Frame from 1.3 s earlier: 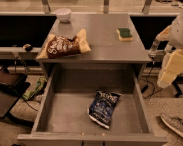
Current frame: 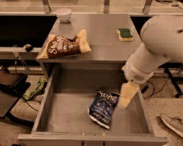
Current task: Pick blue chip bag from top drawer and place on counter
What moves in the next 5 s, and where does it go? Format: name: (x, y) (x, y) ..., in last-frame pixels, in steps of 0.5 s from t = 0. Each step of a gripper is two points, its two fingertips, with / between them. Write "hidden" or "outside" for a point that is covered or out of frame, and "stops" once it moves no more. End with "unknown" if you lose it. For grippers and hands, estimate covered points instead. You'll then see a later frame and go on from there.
blue chip bag: (104, 108) (103, 109) (102, 110) (101, 111) (100, 112) (100, 113) (102, 106) (101, 85) (104, 63) (103, 43) (101, 23)
robot gripper: (122, 106)/(126, 76) (114, 111)/(118, 85) (106, 115)/(110, 94) (101, 118)/(105, 102) (100, 117)/(103, 107) (100, 117)/(102, 110) (102, 108)/(104, 103) (102, 87)/(103, 83) (104, 65)/(105, 60) (103, 44)/(103, 40) (101, 24)/(102, 20)

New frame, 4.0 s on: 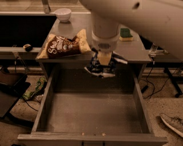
blue chip bag: (104, 63) (103, 43) (101, 23) (99, 9) (96, 9) (93, 15) (91, 20) (90, 23) (90, 24) (91, 28) (92, 29)
robot gripper: (104, 65)/(105, 60) (103, 44)/(103, 40) (101, 24)/(102, 20) (99, 9)/(100, 6) (95, 10)/(97, 7) (92, 16)/(95, 14) (91, 20)/(93, 18) (89, 23)/(91, 21) (89, 24)/(91, 22) (83, 27)/(96, 24) (79, 27)/(97, 22)

